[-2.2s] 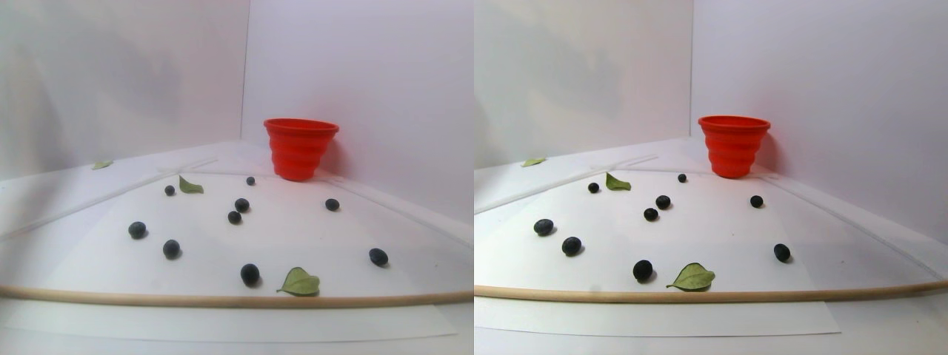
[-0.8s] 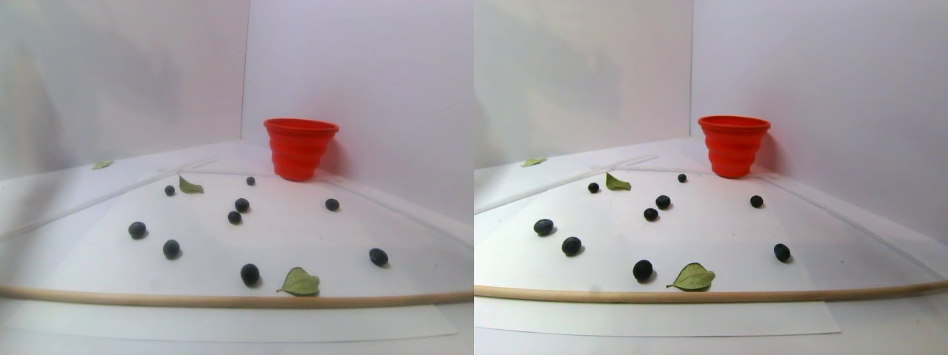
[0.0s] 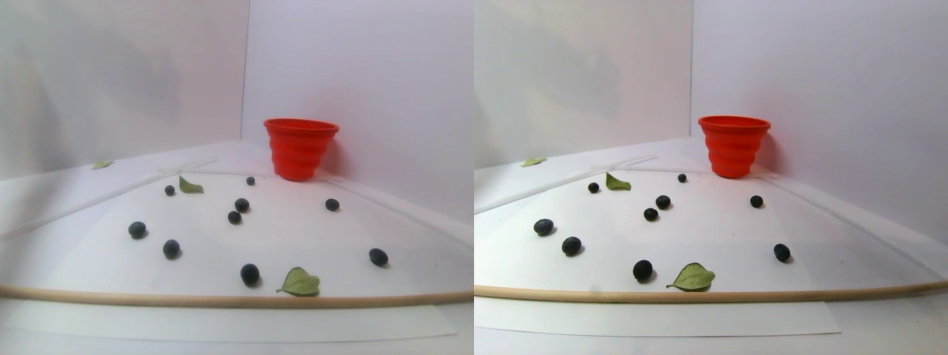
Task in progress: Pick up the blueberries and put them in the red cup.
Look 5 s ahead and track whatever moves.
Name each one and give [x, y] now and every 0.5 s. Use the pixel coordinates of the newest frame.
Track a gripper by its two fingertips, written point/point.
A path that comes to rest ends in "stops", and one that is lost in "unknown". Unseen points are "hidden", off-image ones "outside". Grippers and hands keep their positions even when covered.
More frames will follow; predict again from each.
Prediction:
gripper: outside outside outside outside outside outside outside [235, 18]/[274, 13] [237, 42]/[274, 39] [239, 77]/[272, 77] [236, 101]/[268, 103]

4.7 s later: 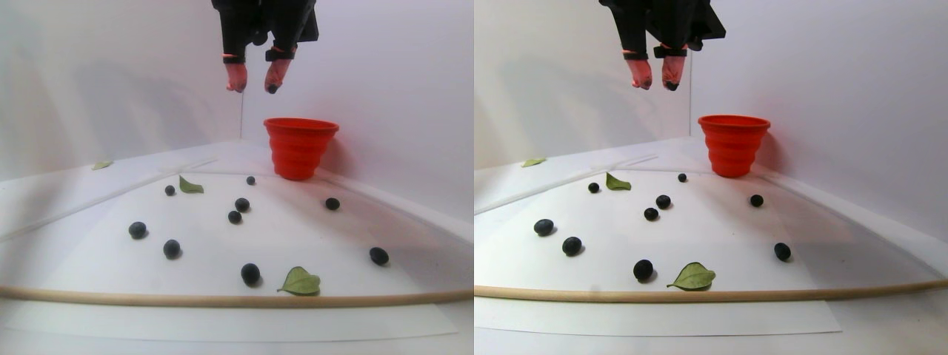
gripper: [239, 90]/[271, 92] [234, 108]/[265, 111] [232, 129]/[263, 132] [232, 146]/[262, 150] [233, 160]/[262, 165] [233, 171]/[262, 177] [233, 183]/[261, 189] [231, 189]/[259, 197] [230, 194]/[256, 202] [230, 200]/[256, 207] [230, 202]/[256, 210]

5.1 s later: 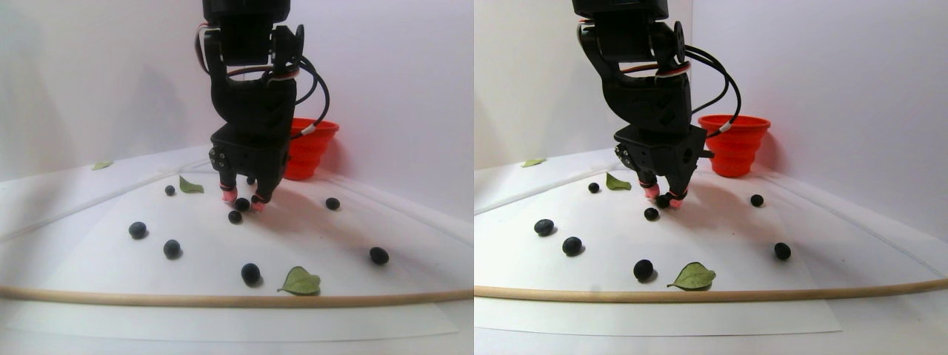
blueberry: [241, 204] [243, 204] [244, 206] [244, 203] [246, 182] [251, 163] [261, 146] [270, 128] [279, 111] [290, 102] [300, 110]
gripper: [230, 203]/[256, 210] [231, 206]/[255, 212] [234, 206]/[255, 212] [234, 203]/[256, 209] [236, 182]/[257, 186] [241, 164]/[262, 166] [250, 147]/[272, 149] [260, 131]/[282, 131] [269, 114]/[290, 113] [280, 105]/[300, 102] [290, 113]/[310, 110]

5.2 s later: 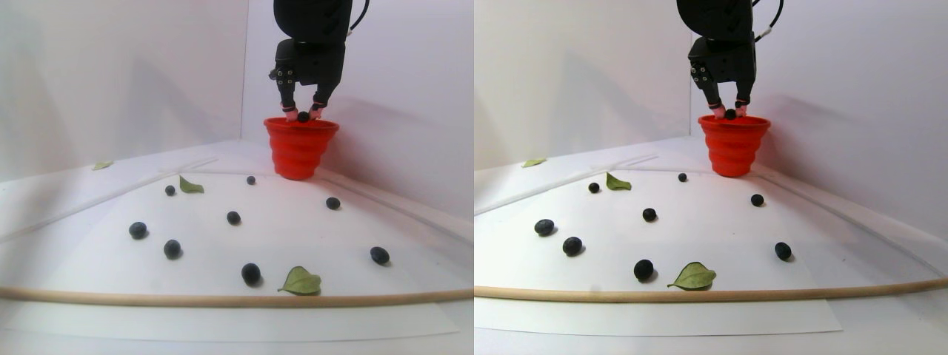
gripper: [293, 120]/[314, 117] [289, 117]/[313, 114] [282, 109]/[308, 106] [273, 99]/[300, 95] [262, 99]/[289, 96] [253, 113]/[281, 111] [246, 130]/[274, 128] [239, 146]/[267, 146] [236, 157]/[265, 157] [234, 168]/[263, 167] [231, 179]/[261, 177]

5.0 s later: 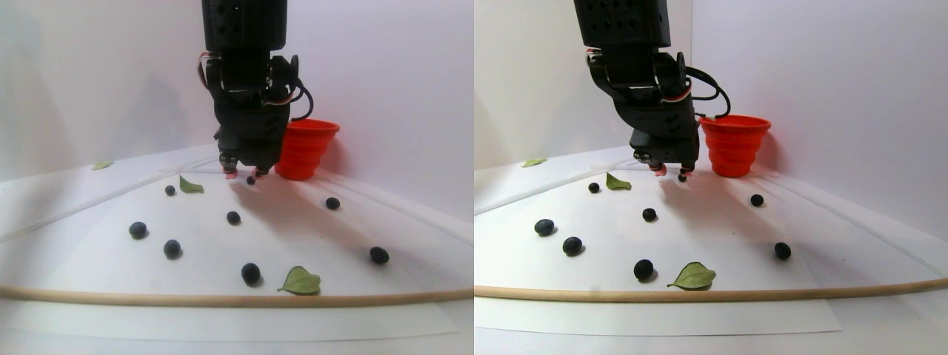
blueberry: [250, 180] [250, 180] [250, 180] [250, 180] [250, 180] [250, 180] [251, 178] [251, 173] [252, 167] [252, 145] [252, 123]
gripper: [231, 179]/[261, 177] [231, 180]/[261, 177] [235, 182]/[263, 179] [239, 184]/[265, 181] [240, 184]/[263, 181] [241, 185]/[262, 182] [242, 182]/[261, 179] [242, 176]/[262, 173] [243, 170]/[262, 167] [243, 147]/[262, 145] [243, 125]/[262, 123]

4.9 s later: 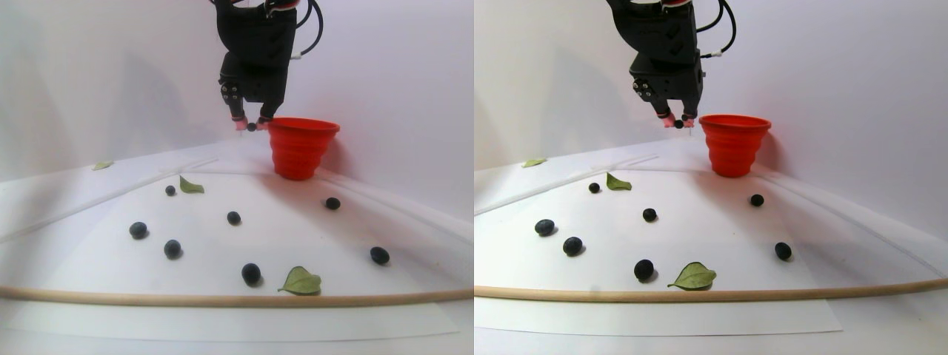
blueberry: [252, 127] [255, 110] [267, 102] [284, 95] [295, 108] hidden hidden hidden hidden hidden hidden
gripper: [243, 129]/[262, 127] [246, 113]/[265, 112] [258, 105]/[278, 103] [275, 98]/[294, 95] [286, 104]/[306, 100] [284, 105]/[307, 100] [277, 96]/[303, 92] [274, 89]/[299, 86] [274, 92]/[301, 89] [285, 95]/[314, 91] [295, 101]/[326, 96]

